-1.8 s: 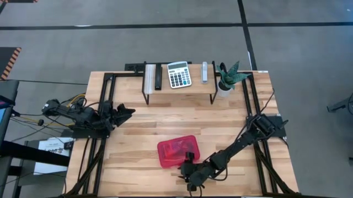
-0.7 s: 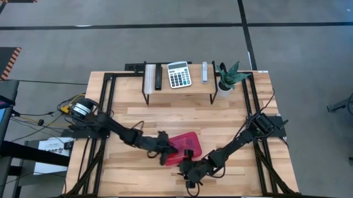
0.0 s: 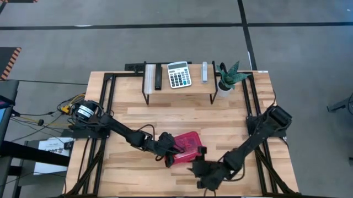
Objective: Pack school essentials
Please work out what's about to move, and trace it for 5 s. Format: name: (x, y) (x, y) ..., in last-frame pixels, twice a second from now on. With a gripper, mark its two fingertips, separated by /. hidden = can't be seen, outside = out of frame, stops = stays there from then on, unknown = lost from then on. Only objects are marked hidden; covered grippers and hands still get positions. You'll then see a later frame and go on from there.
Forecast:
pink translucent pencil box: (182, 148) (182, 148) (180, 148) (179, 146) (179, 145) (178, 145) (178, 145) (177, 145) (176, 142) stops
robot's left gripper: (179, 153)/(179, 153) (178, 153)/(178, 153) (179, 155)/(179, 155) (177, 153)/(177, 153) (177, 155)/(177, 155) (166, 160)/(166, 160) (166, 150)/(167, 156) (164, 159)/(164, 164) (160, 164)/(160, 166) (160, 164)/(160, 165) (158, 159)/(158, 160)
robot's right gripper: (187, 169)/(187, 163) (185, 160)/(185, 158) (184, 159)/(185, 158) (184, 160)/(184, 160) (185, 165)/(185, 164) (192, 154)/(192, 148) (188, 158)/(187, 149) (187, 153)/(186, 144) (186, 149)/(186, 144) (181, 144)/(182, 142) (194, 152)/(193, 142)

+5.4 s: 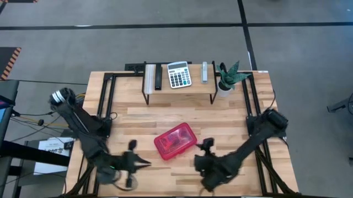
robot's left gripper: (152, 163)/(152, 164) (118, 121)/(118, 122) (115, 122)/(114, 123) (126, 126)/(125, 127) (125, 105)/(125, 106) (125, 144)/(124, 145) (124, 148)/(123, 149) (120, 153)/(119, 154) stops
robot's right gripper: (193, 153)/(194, 142) (224, 109)/(234, 97) (228, 113)/(234, 104) (212, 148)/(213, 137) (219, 117)/(220, 105) (223, 116)/(224, 106) (221, 112)/(224, 102) stops

